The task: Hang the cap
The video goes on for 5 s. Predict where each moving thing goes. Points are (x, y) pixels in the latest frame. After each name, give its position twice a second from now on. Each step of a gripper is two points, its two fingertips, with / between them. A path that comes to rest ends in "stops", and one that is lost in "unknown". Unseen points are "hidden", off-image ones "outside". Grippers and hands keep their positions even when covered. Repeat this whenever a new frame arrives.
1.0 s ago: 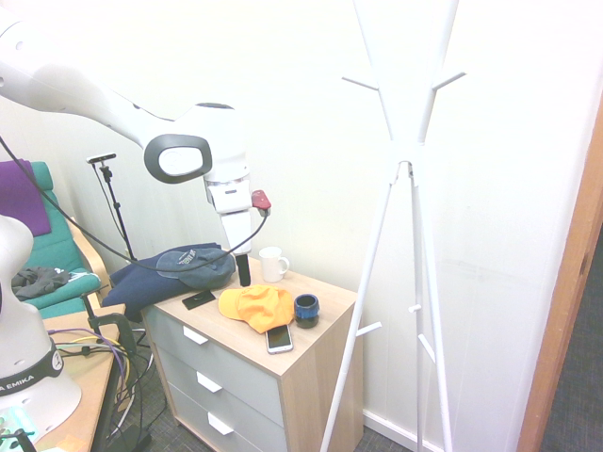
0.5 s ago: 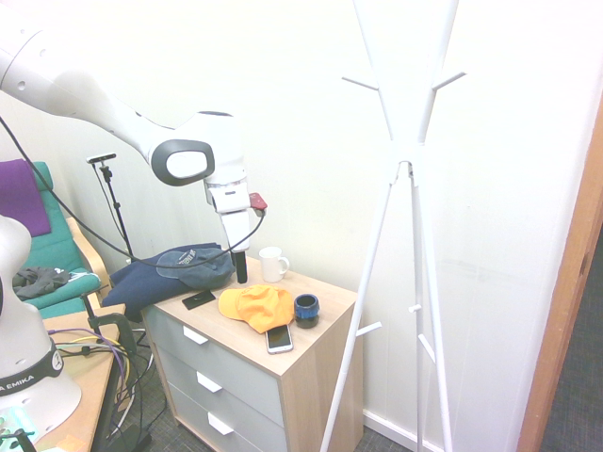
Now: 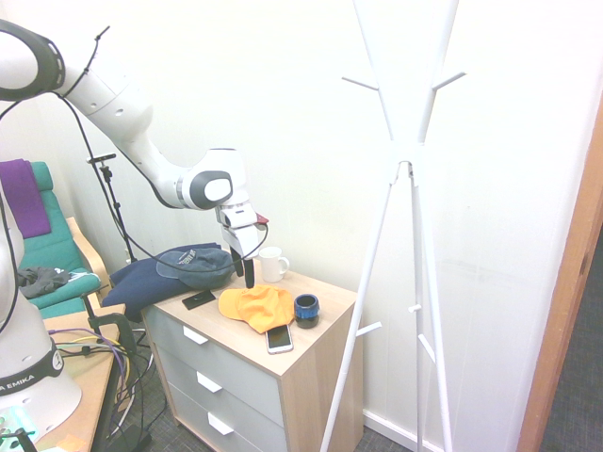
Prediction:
yellow baseball cap: (257, 308) (257, 308) (257, 308) (257, 308) (257, 308) (266, 289) (282, 230) (298, 143) (316, 81) (340, 86) (345, 118)
gripper: (252, 287)/(242, 276) (274, 291)/(262, 281) (283, 294)/(270, 285) (281, 294)/(273, 289) (280, 294)/(276, 291) (280, 276)/(278, 276) (279, 209)/(278, 210) (292, 96)/(291, 100) (301, 14)/(301, 19) (338, 49)/(338, 53) (336, 66)/(336, 78)

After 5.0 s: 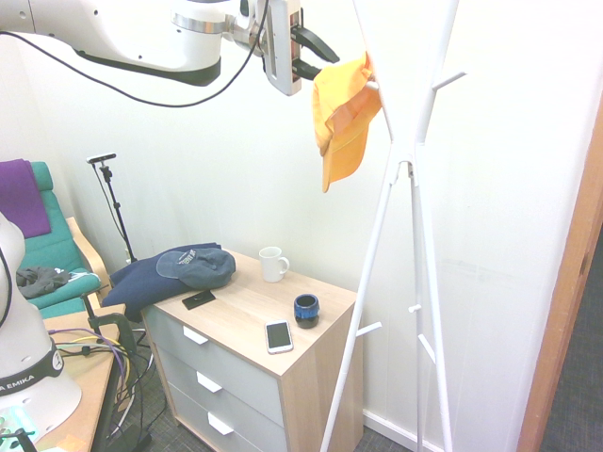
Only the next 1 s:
yellow baseball cap: (345, 118) (346, 129) (354, 152)
gripper: (336, 66)/(336, 78) (335, 67)/(334, 92) (305, 107)/(297, 130)

